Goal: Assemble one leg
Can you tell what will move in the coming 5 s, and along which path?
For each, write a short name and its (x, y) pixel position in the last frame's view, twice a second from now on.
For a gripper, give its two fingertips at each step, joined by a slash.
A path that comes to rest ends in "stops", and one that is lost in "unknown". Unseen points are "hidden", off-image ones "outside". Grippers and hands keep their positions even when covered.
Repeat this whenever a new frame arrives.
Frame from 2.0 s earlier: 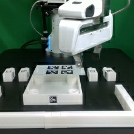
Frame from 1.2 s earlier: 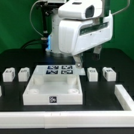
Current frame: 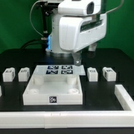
white square tabletop: (54, 89) (54, 89) (54, 89) (54, 89) (54, 89) (54, 89) (55, 88) (69, 92) (83, 96) (92, 98) (92, 98)
gripper: (80, 64)/(91, 57) (65, 65)/(71, 58) (59, 68)/(60, 62) (54, 74)/(54, 67) (54, 83)/(54, 75) (53, 81)/(54, 76) (53, 78)/(53, 78) (61, 80)/(61, 80) (80, 85)/(80, 84) (85, 89)/(84, 87) (82, 91)/(80, 83)

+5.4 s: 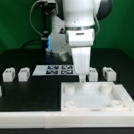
white table leg with tags: (109, 74) (109, 74) (109, 74) (109, 74) (109, 74) (109, 74) (109, 74) (109, 74) (110, 72) (111, 63) (111, 54)
gripper: (83, 82)/(82, 74) (81, 78)/(85, 71) (85, 74)/(99, 69) (107, 72)/(125, 69) (106, 71)/(123, 68) (107, 69)/(125, 66) (104, 75)/(121, 72) (103, 76)/(119, 73) (107, 76)/(114, 74) (106, 59)/(114, 58) (109, 57)/(117, 56)

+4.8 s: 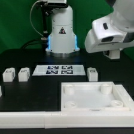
white table leg with tags: (112, 53) (110, 55) (108, 58) (112, 60) (118, 62) (114, 68) (116, 71) (118, 75) (118, 81) (118, 85) (119, 90)
gripper: (108, 54)/(116, 53) (107, 57)/(116, 56) (103, 59)/(112, 58) (111, 62)/(120, 60) (113, 62)/(123, 60) (109, 69)/(119, 66) (107, 71)/(118, 68) (113, 75)/(124, 73) (112, 80)/(123, 79) (113, 86)/(124, 84) (113, 90)/(124, 88)

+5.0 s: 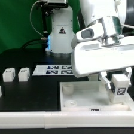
white table leg with tags: (119, 90) (118, 90) (117, 90) (117, 90) (117, 90) (117, 90) (117, 90) (117, 90) (116, 90) (114, 89) (115, 88)
gripper: (113, 90)/(124, 88) (111, 90)/(122, 88) (99, 89)/(123, 86) (102, 83)/(127, 79) (103, 86)/(127, 81) (109, 84)/(132, 75) (108, 85)/(133, 78) (106, 86)/(127, 80) (110, 85)/(122, 82) (107, 81)/(119, 80) (112, 79)/(121, 82)

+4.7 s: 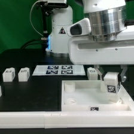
white square tabletop: (91, 96) (92, 97) (92, 98) (92, 98) (92, 98) (92, 98) (92, 98) (92, 98) (92, 98) stops
white table leg with tags: (113, 88) (116, 88) (116, 88) (116, 88) (116, 88) (116, 88) (116, 88) (116, 88) stops
gripper: (107, 80)/(119, 81) (116, 79)/(123, 82) (112, 79)/(127, 82) (105, 82)/(132, 80) (104, 86)/(129, 79) (104, 86)/(129, 79) (104, 85)/(130, 80) (110, 84)/(122, 82) (109, 85)/(122, 83) (112, 83)/(122, 85) (112, 83)/(124, 86)

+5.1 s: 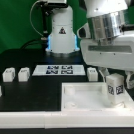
gripper: (112, 83)/(124, 86) (104, 85)/(131, 83) (106, 87)/(132, 81) (113, 86)/(124, 83) (111, 86)/(123, 84) (110, 85)/(121, 87) (109, 85)/(120, 88) (103, 87)/(131, 88) (106, 88)/(131, 82) (110, 87)/(124, 83) (112, 87)/(123, 84)

